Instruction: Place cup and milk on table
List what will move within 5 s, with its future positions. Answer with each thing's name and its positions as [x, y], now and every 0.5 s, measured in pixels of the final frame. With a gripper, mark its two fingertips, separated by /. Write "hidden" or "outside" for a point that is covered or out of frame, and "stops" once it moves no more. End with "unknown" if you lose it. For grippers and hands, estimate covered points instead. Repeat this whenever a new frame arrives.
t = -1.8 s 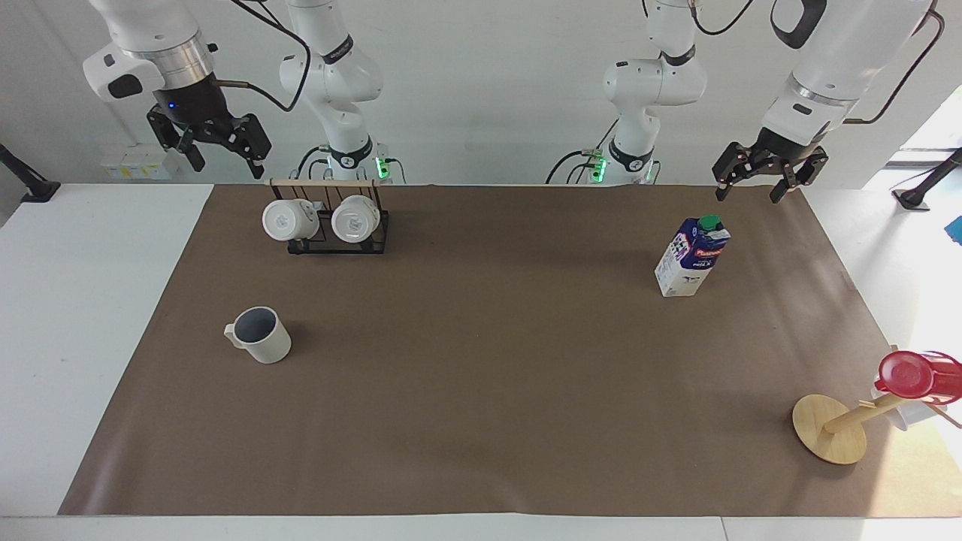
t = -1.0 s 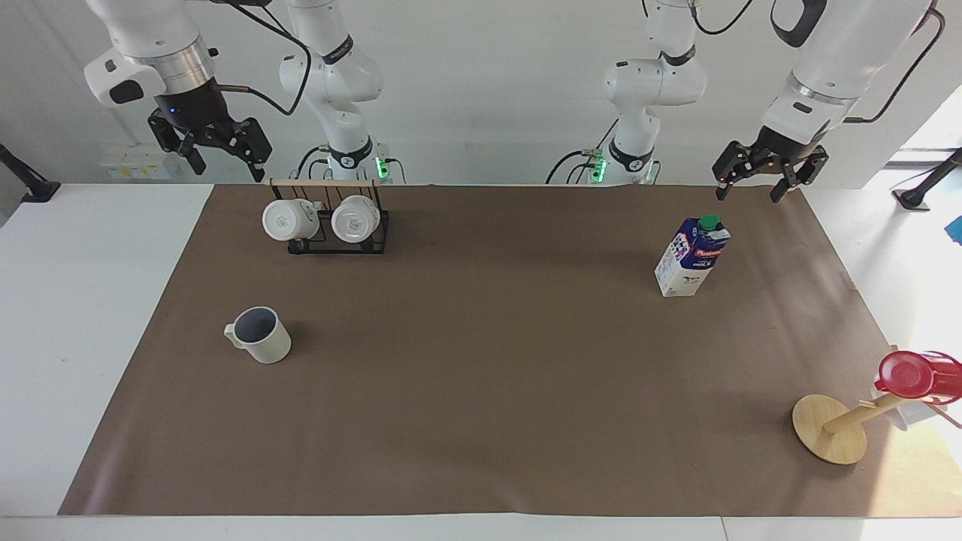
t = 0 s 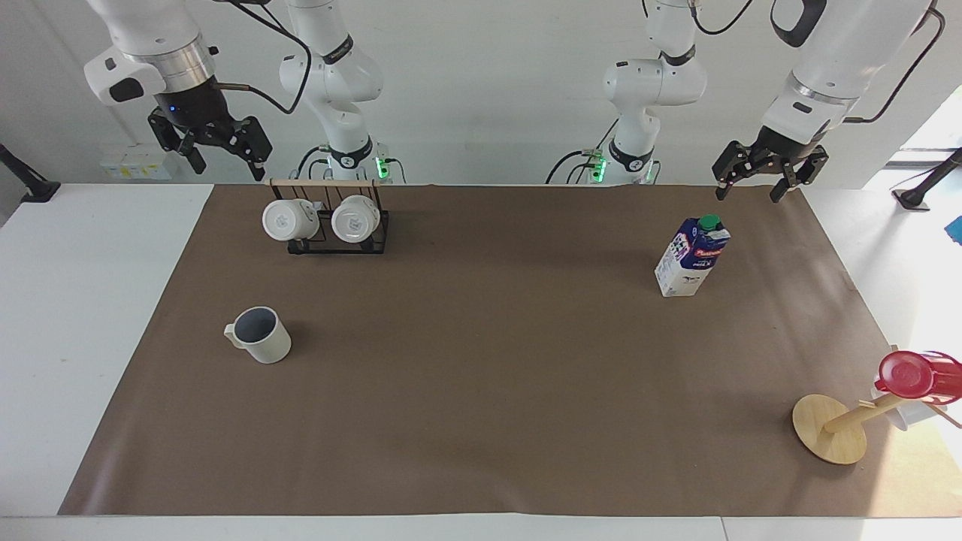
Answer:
robot's right gripper: [203, 170]/[257, 177] [203, 170]/[258, 177] [203, 170]/[258, 177] [202, 170]/[257, 177] [201, 171]/[256, 178] [201, 171]/[256, 178] [196, 176]/[253, 183] [194, 184]/[250, 190] [194, 226]/[250, 233] [205, 279]/[258, 286] [217, 321]/[268, 327]

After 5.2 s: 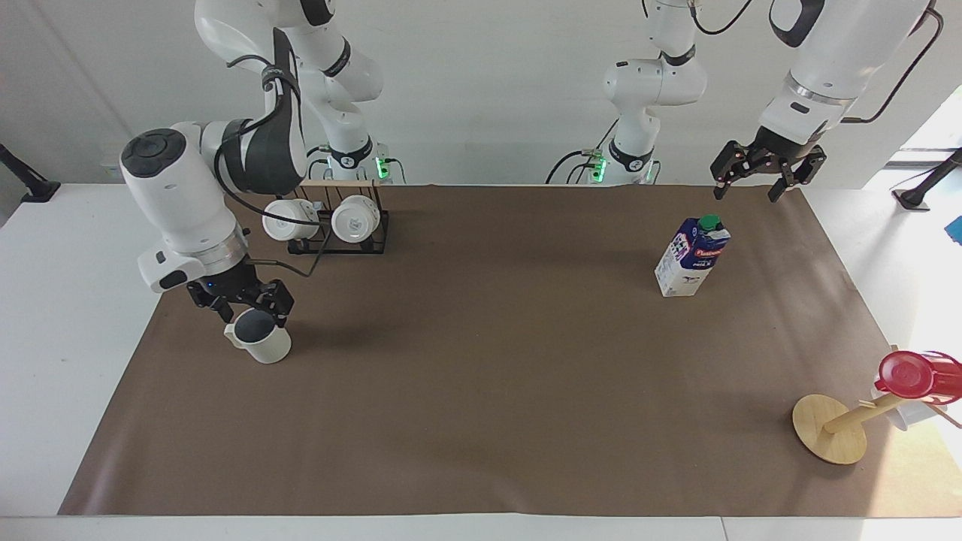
white mug with dark interior: [260, 335] [260, 335] [260, 335] [260, 335] [259, 336] [270, 341] [316, 344] [394, 321] [431, 301] [458, 273] [463, 272]
robot's right gripper: [230, 319]/[279, 324] [251, 323]/[296, 327] [251, 327]/[296, 329] [258, 333]/[299, 335] [274, 337]/[286, 337] [282, 341]/[284, 341] [336, 339]/[338, 339] [416, 318]/[418, 318] [469, 286]/[471, 286] [479, 272]/[481, 272] [492, 270]/[494, 270]

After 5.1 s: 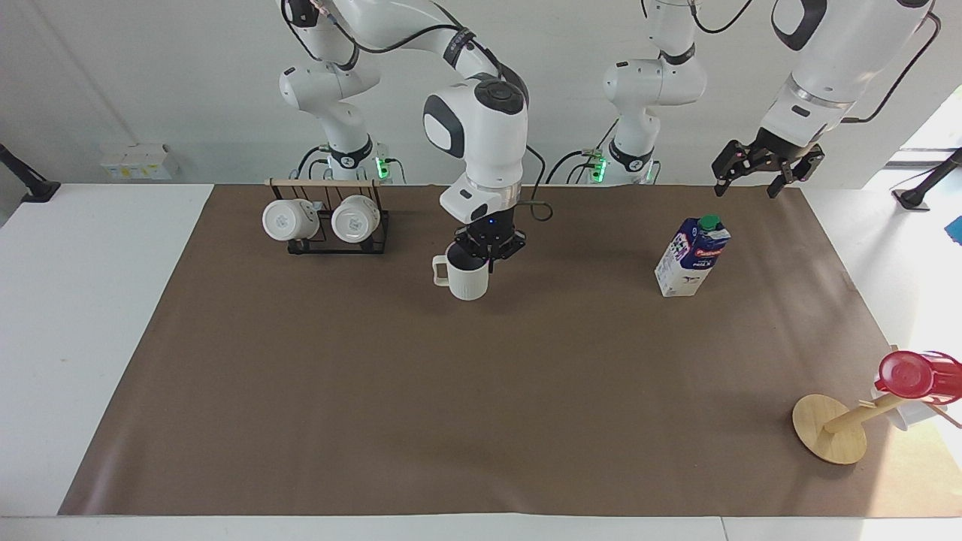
blue and white milk carton: [690, 257] [690, 257] [690, 257] [690, 257] [690, 257] [690, 257] [691, 257] [639, 252] [583, 260] [560, 268] [555, 270]
robot's left gripper: [716, 196]/[764, 197] [706, 202]/[753, 203] [690, 210]/[734, 211] [684, 222]/[727, 223] [683, 231]/[725, 232] [690, 237]/[715, 238] [691, 233]/[713, 233] [637, 227]/[659, 227] [578, 236]/[598, 235] [553, 253]/[573, 252] [542, 247]/[585, 245]
robot's right gripper: [501, 270]/[503, 270] [501, 284]/[503, 285] [490, 289]/[491, 289] [476, 289]/[494, 292] [452, 275]/[496, 283] [383, 265]/[430, 275] [279, 231]/[330, 242] [245, 199]/[299, 207] [237, 190]/[292, 196] stops

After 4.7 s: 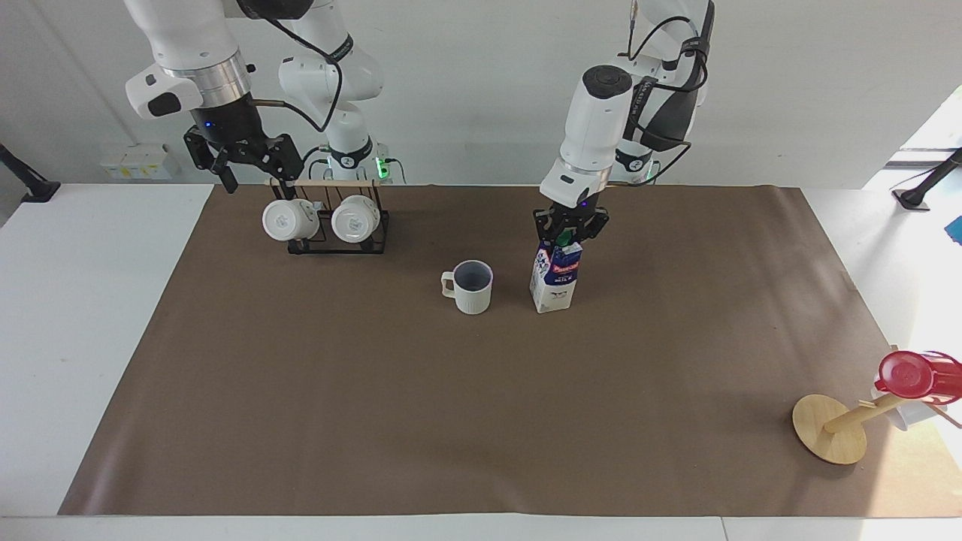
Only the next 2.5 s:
robot's left gripper: [551, 253]/[572, 252] [545, 243]/[589, 241] [589, 226]/[637, 223] [700, 201]/[752, 200] [727, 193]/[778, 193] [728, 187]/[779, 188]

